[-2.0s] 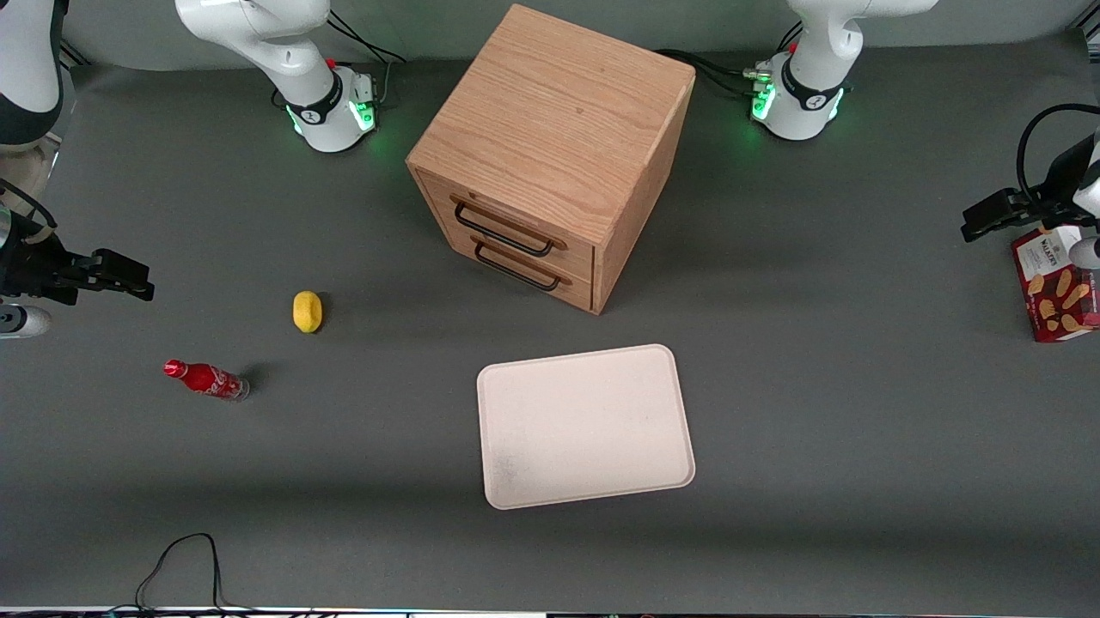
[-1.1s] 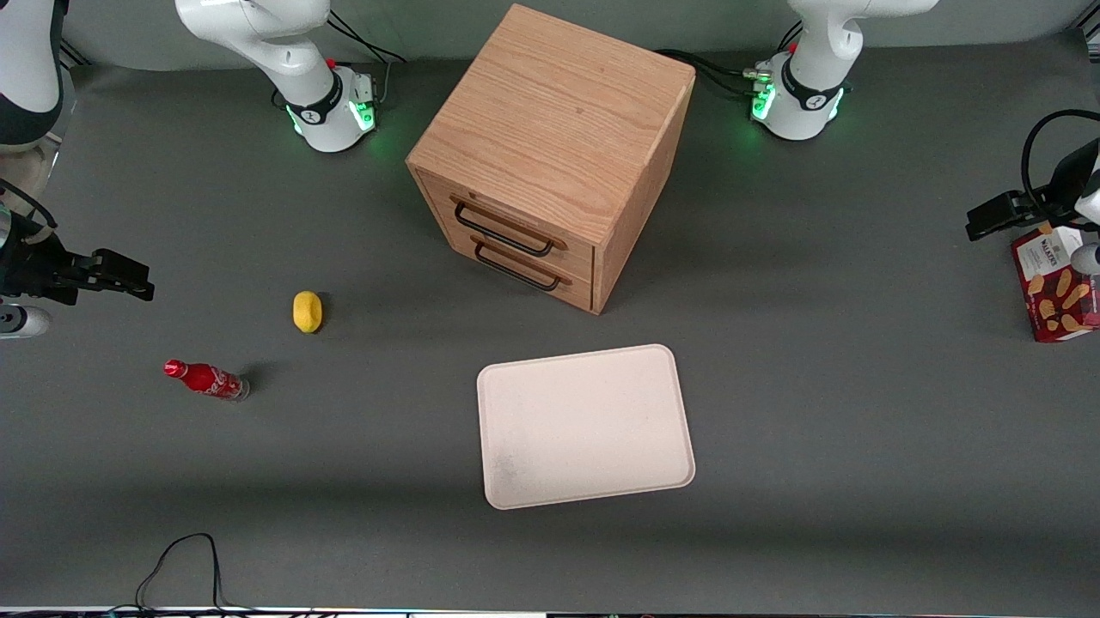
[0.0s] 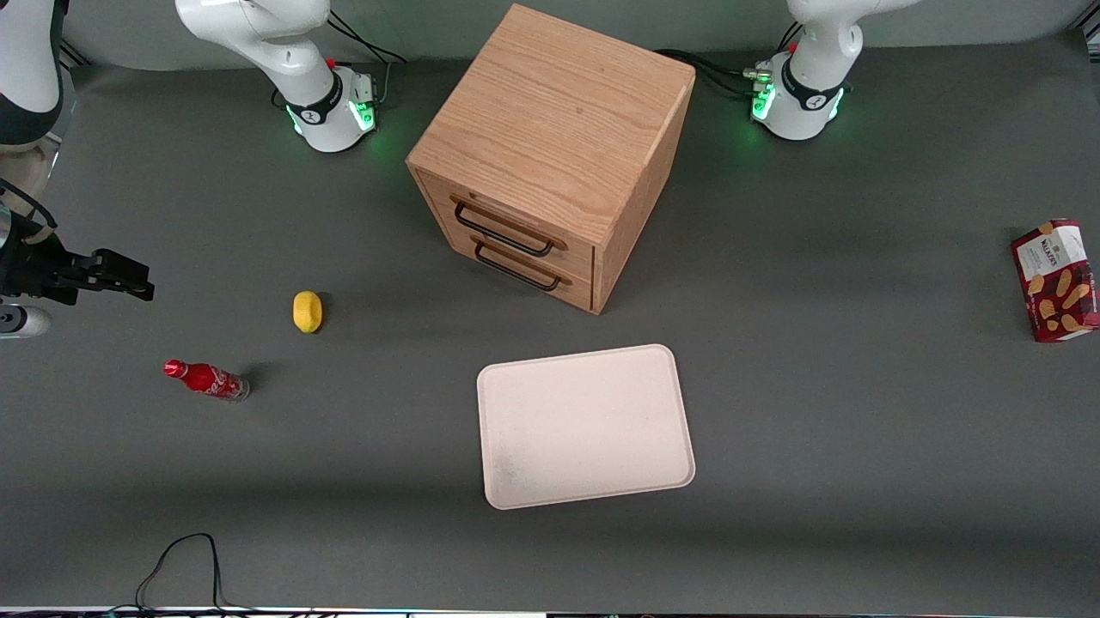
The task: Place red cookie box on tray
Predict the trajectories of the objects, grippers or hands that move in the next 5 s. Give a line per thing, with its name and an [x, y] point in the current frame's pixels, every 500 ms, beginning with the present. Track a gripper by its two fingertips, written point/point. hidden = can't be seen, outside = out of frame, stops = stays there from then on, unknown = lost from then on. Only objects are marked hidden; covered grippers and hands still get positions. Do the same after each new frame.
gripper: outside outside outside outside [1079, 265]/outside [1058, 276]/outside [1050, 279]/[1096, 279] [1065, 281]/[1072, 281] [1085, 282]/[1086, 282] outside outside

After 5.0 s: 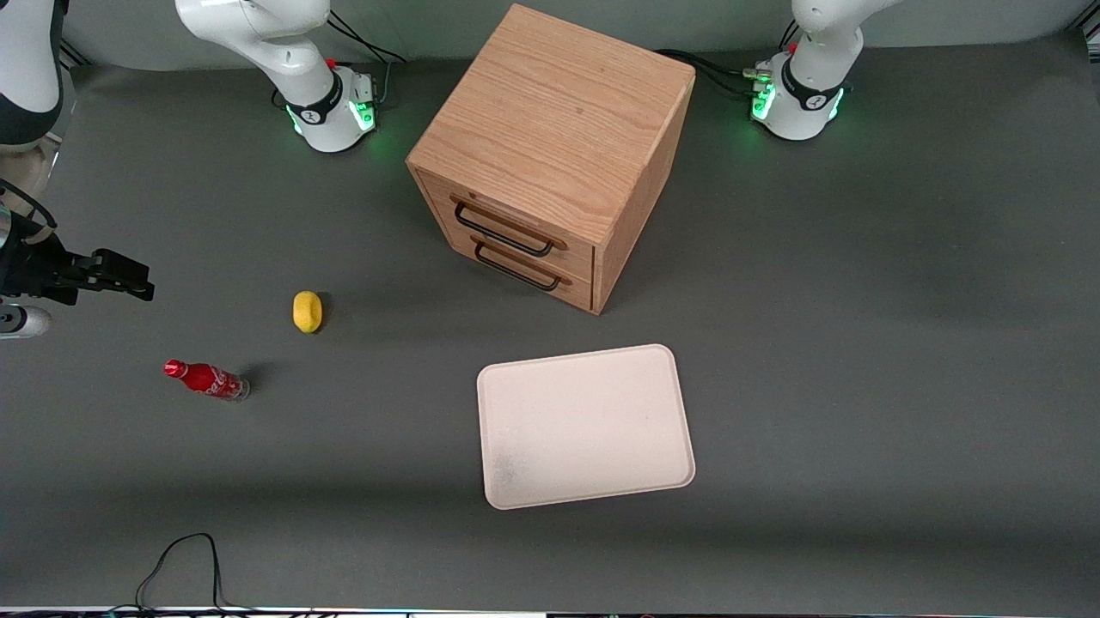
red cookie box: hidden [1093, 253] [907, 273] [728, 354] [671, 396] [665, 402] stops
gripper: outside outside [921, 271]/[924, 271] [726, 356]/[728, 355] [679, 397]/[681, 397] [664, 402]/[665, 402] [665, 407]/[677, 405] [650, 411]/[697, 402] [701, 391]/[755, 378] [827, 317]/[894, 306] [933, 256]/[1004, 247]

